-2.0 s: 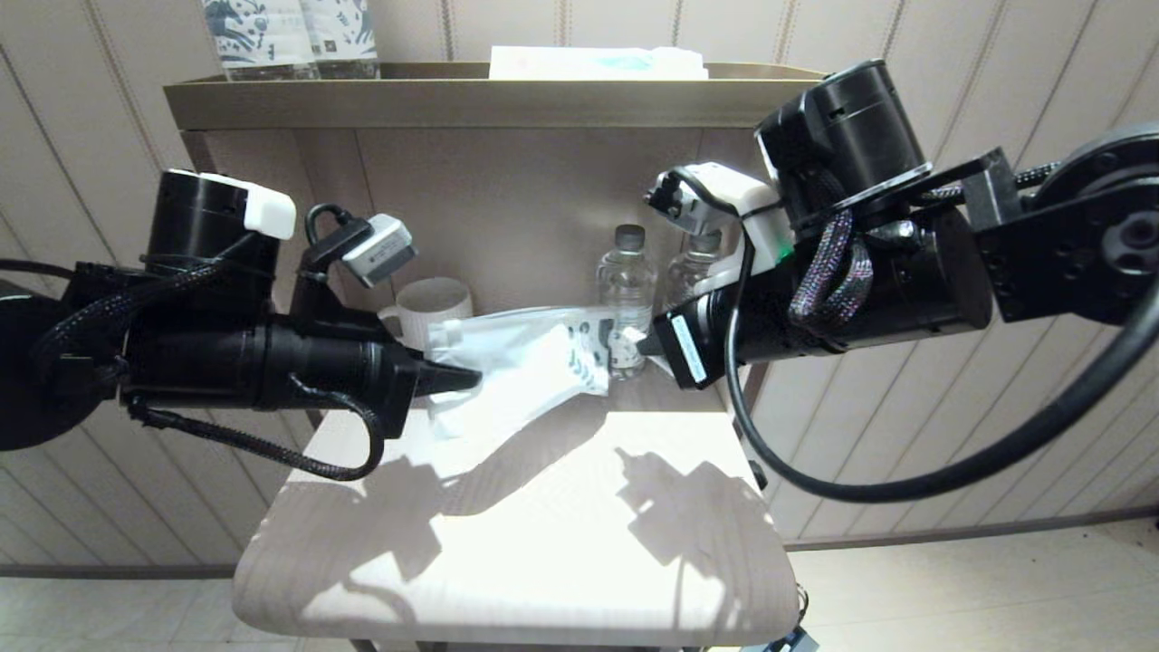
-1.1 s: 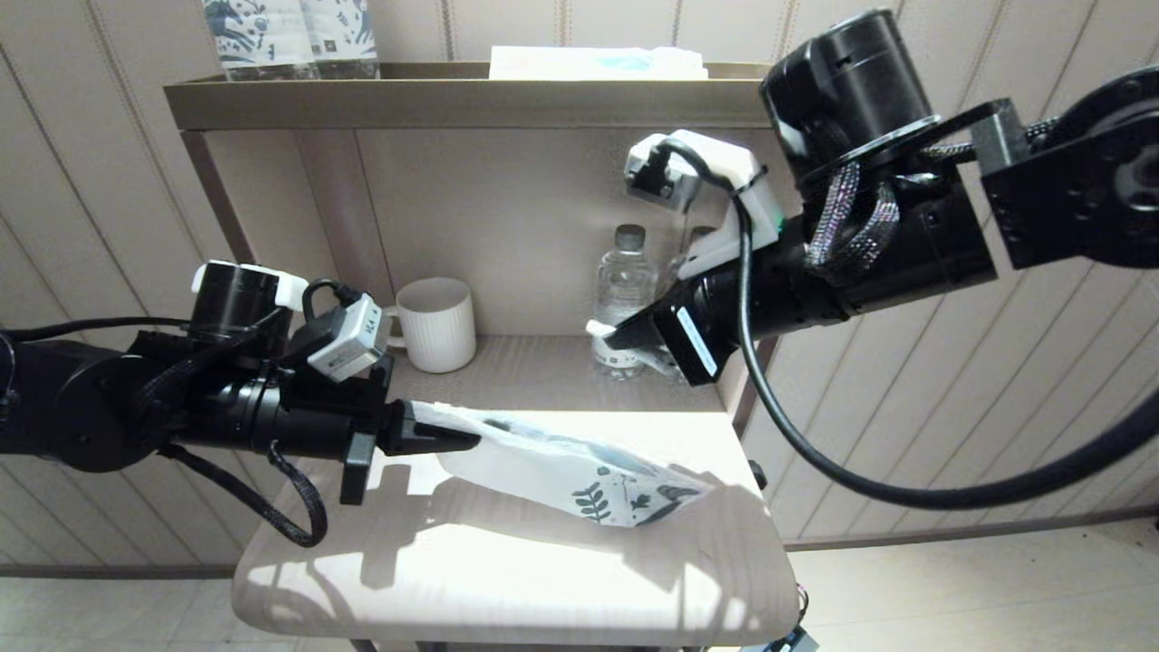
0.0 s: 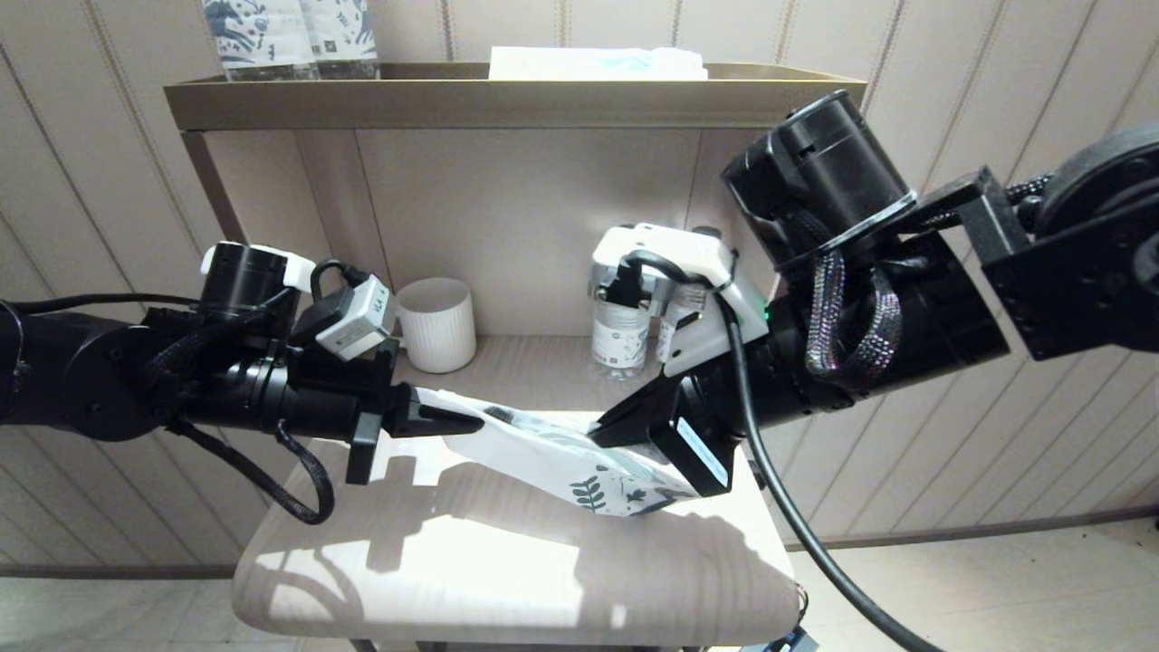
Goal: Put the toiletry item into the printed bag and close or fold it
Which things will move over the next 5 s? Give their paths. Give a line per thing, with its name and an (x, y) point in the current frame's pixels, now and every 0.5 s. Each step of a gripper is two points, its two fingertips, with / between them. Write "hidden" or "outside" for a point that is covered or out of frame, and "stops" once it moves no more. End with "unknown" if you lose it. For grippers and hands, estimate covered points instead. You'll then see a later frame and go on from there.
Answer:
small white toiletry packet: (621, 446) (606, 459) (589, 451) (590, 446) (593, 443) (593, 442) (578, 450) (569, 453) (563, 453) hidden hidden
robot's right gripper: (594, 435)/(596, 431) (584, 456)/(585, 451) (570, 451)/(571, 447) (575, 441)/(577, 437) (582, 429)/(584, 425) (572, 437)/(574, 433) (556, 448)/(558, 444) (552, 449)/(554, 445) (535, 460)/(564, 396) (551, 447)/(592, 349) (487, 402)/(543, 304)

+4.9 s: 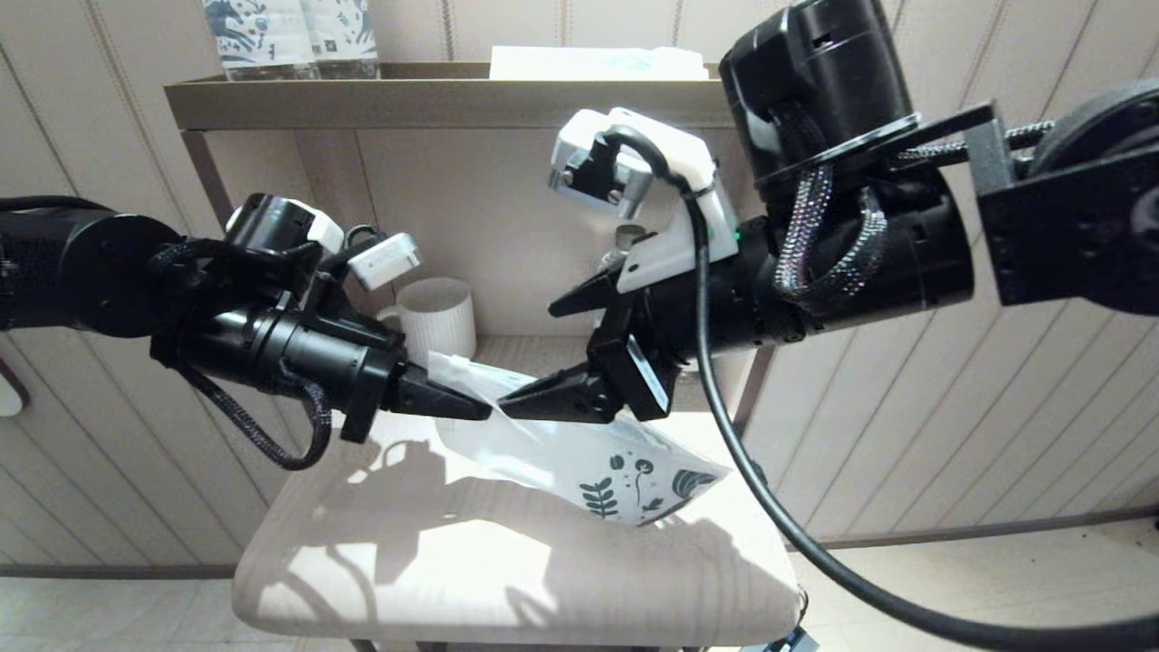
robot's right gripper: (497, 406)/(551, 307) (455, 415)/(513, 316) (466, 429)/(522, 331) (528, 445)/(575, 348) (569, 392)/(594, 343) (600, 392)/(601, 389) (627, 387)/(628, 385) (607, 370)/(609, 368) (544, 363)/(545, 360) (525, 376)/(527, 373) (518, 364)/(523, 355)

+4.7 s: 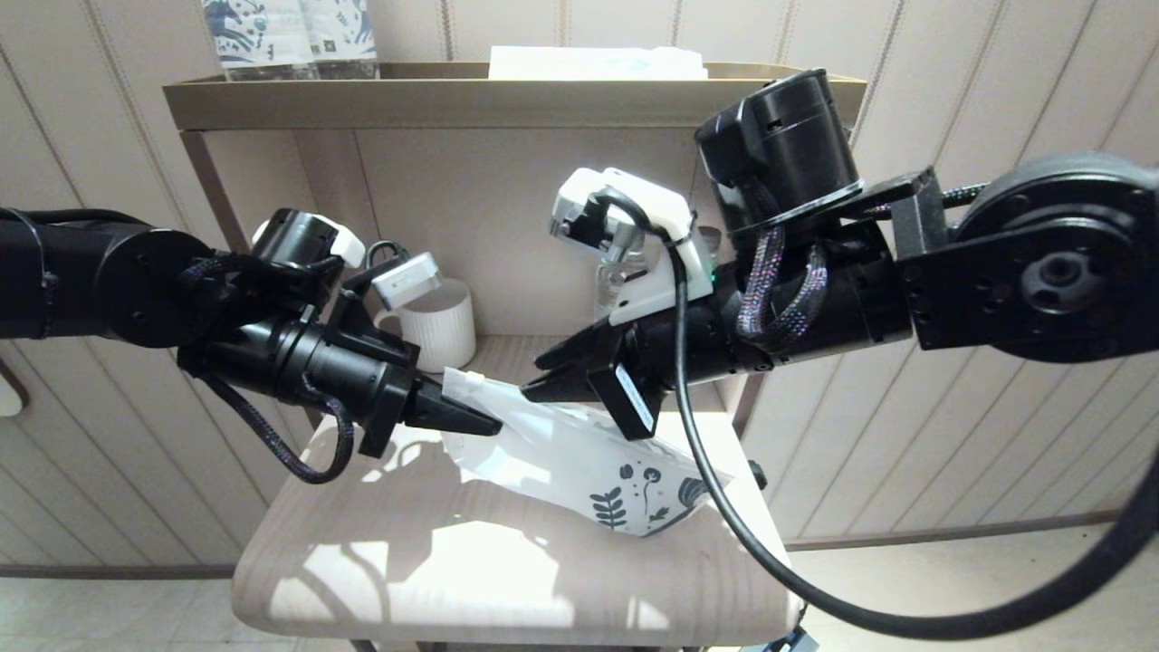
robot's right gripper: (521, 387)/(536, 361) (502, 361)/(503, 358) (495, 363)/(497, 360) (484, 366)/(486, 363) (473, 371)/(475, 368) (472, 363)/(474, 360) (471, 366)/(473, 363) (468, 370)/(470, 366) (473, 371)/(474, 368) (480, 376)/(482, 373) (469, 393)/(495, 350)

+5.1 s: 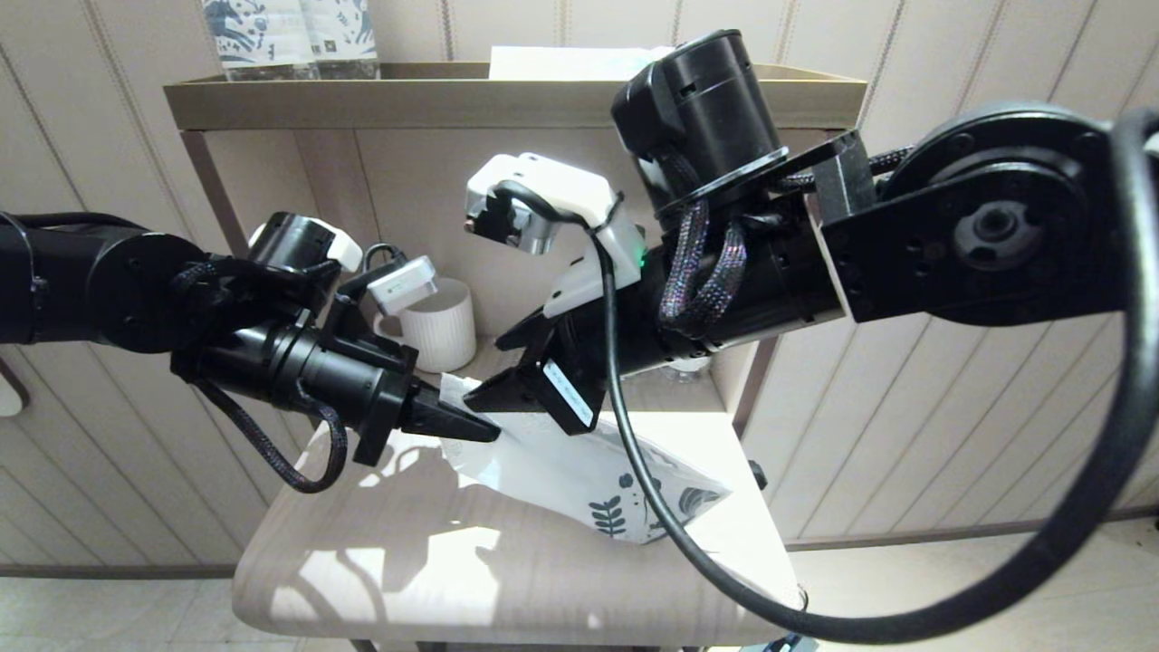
robot's right gripper: (463, 398)/(497, 341) (440, 420)/(493, 334) (437, 430)/(496, 334) (428, 426)/(491, 328) (429, 426)/(490, 330) (457, 381)/(468, 364) (462, 381)/(465, 375) (476, 390)/(479, 384) (506, 375)/(509, 370) (525, 384)/(528, 379) (568, 392)/(571, 387)

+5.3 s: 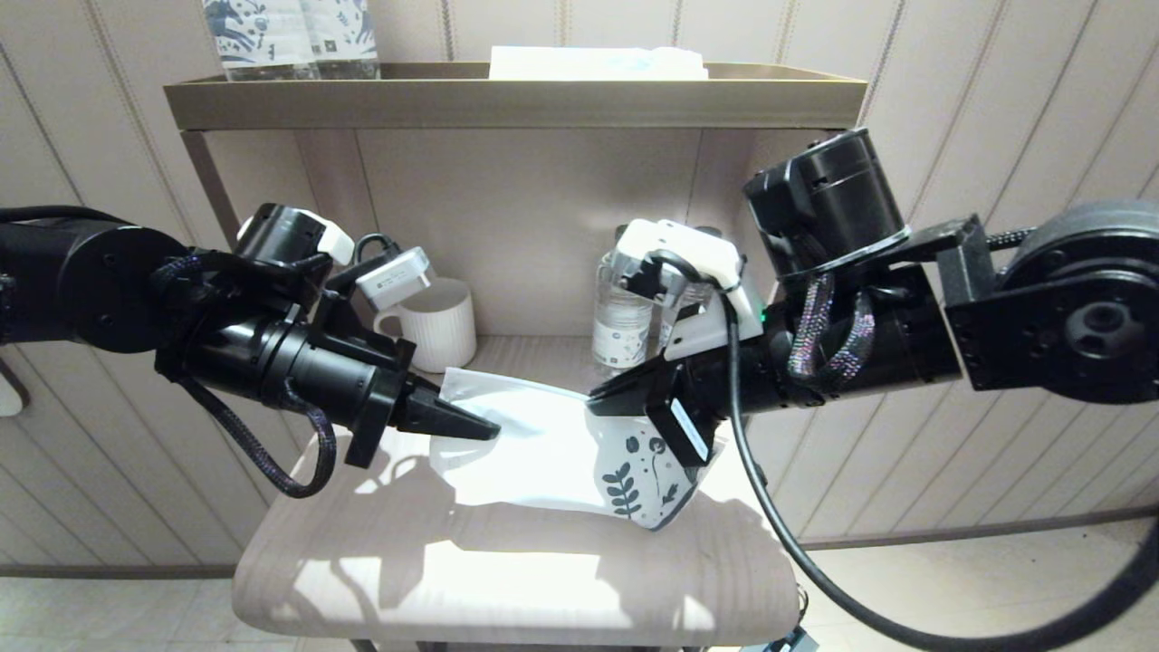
white bag with blue leaf print: (570, 447) (580, 450) (584, 454) (583, 455) (577, 449) (575, 449) (572, 448) (569, 446) (573, 426) (552, 393) (543, 409)
robot's left gripper: (490, 425)/(490, 426) (489, 425)/(489, 427) (490, 426)/(490, 428) (490, 427)/(490, 429) (490, 427)/(490, 429) (489, 429)/(489, 431) (488, 428)/(489, 430) (488, 428)/(488, 430) (493, 411)/(493, 412) (492, 374)/(493, 375) (487, 367)/(498, 382)
robot's right gripper: (596, 401)/(599, 396) (677, 420)/(679, 415) (721, 444)/(723, 439) (722, 447)/(724, 442) (714, 436)/(716, 431) (714, 432)/(716, 427) (707, 432)/(710, 426) (689, 448)/(712, 395) (702, 410)/(724, 363) (725, 393)/(726, 390) (726, 400)/(727, 397)

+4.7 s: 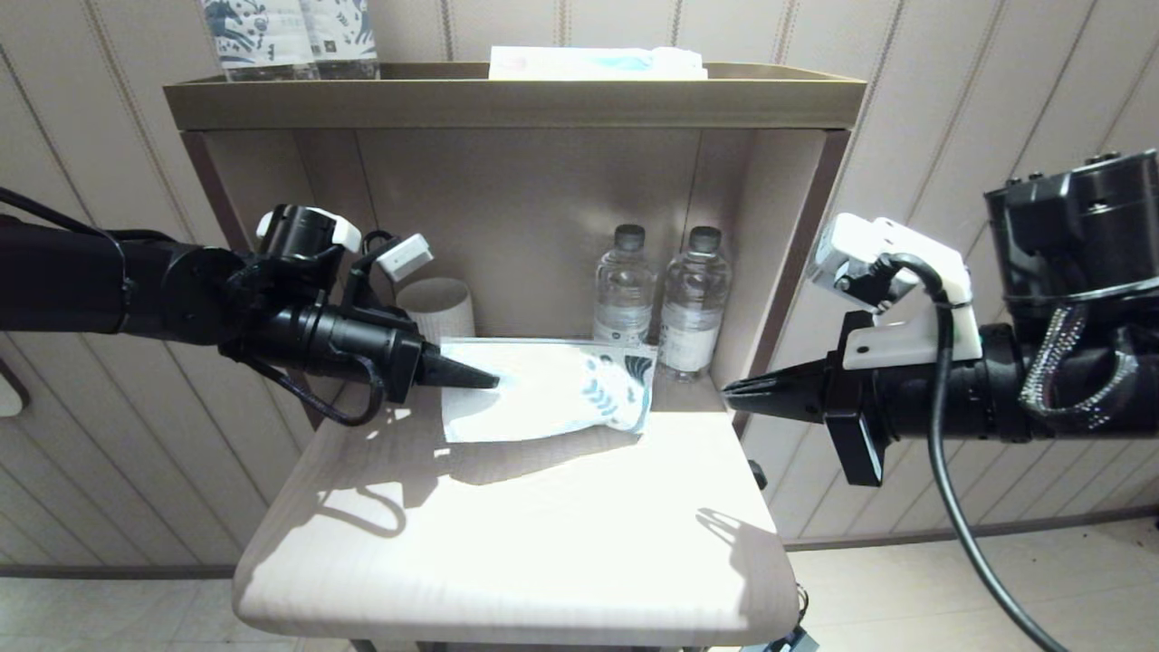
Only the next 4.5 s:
white bag with blue leaf print: (545, 388) (542, 428) stops
robot's left gripper: (490, 372)/(495, 378) (478, 358)/(493, 378) (439, 367)/(454, 395) (315, 435)/(316, 437) outside outside outside outside outside outside
robot's right gripper: (726, 396)/(728, 393) (728, 408)/(729, 405) (753, 412)/(754, 409) (864, 461)/(865, 457) (1065, 621)/(1068, 619) outside outside outside stops

